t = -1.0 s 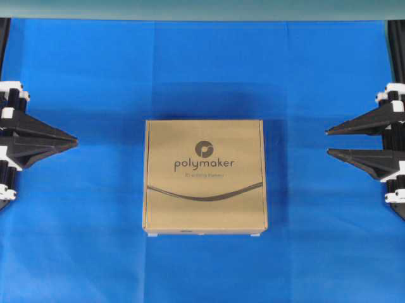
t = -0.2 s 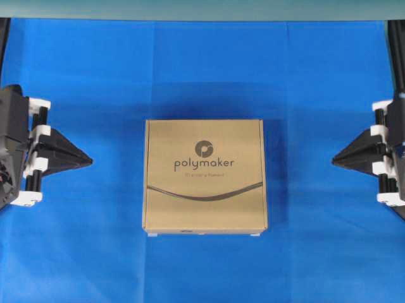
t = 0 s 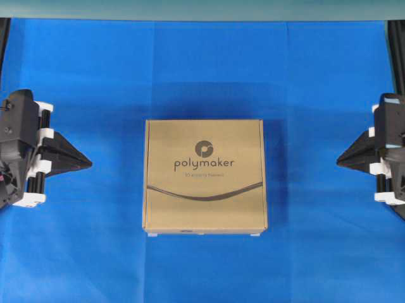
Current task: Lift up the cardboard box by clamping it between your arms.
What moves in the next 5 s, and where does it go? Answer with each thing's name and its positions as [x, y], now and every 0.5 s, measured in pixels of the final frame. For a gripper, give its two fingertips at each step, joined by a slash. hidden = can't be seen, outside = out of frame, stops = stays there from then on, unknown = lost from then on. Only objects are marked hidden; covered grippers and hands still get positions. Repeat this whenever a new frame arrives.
brown Polymaker cardboard box: [204, 176] [204, 176] [204, 176] [204, 176] [205, 176] [206, 174] [205, 171] [204, 163] [203, 142] [204, 118] [205, 99]
left gripper: [92, 163]/[92, 166] [95, 162]/[95, 178] [111, 158]/[112, 191] [133, 161]/[134, 193] [145, 162]/[144, 193] [147, 159]/[146, 191] [146, 156]/[144, 188] [140, 145]/[138, 179] [124, 121]/[121, 160] [109, 95]/[106, 140] [101, 73]/[97, 123]
right gripper: [337, 161]/[337, 164] [338, 148]/[337, 173] [328, 149]/[327, 179] [300, 152]/[299, 182] [273, 154]/[274, 185] [264, 155]/[266, 187] [265, 152]/[267, 184] [270, 142]/[272, 176] [283, 117]/[285, 154] [298, 89]/[302, 132] [311, 69]/[315, 115]

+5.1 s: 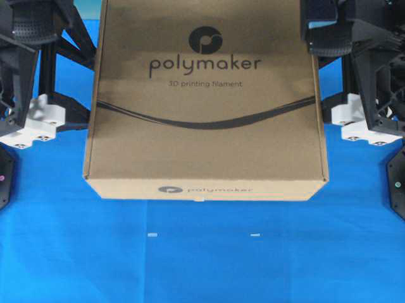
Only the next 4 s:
brown Polymaker cardboard box: [206, 96] [206, 107] [201, 138] [202, 155] [203, 167] [202, 172] [201, 171] [202, 172] [205, 172]
left gripper: [99, 69]/[96, 121] [108, 78]/[103, 126] [120, 114]/[118, 154] [132, 135]/[131, 172] [139, 149]/[138, 182] [142, 156]/[141, 188] [143, 159]/[144, 190] [145, 158]/[145, 189] [149, 150]/[145, 179]
right gripper: [313, 65]/[318, 112] [308, 76]/[311, 121] [283, 111]/[285, 150] [273, 130]/[275, 165] [266, 145]/[268, 176] [261, 151]/[264, 182] [260, 153]/[261, 183] [261, 155]/[263, 185] [267, 158]/[265, 188]

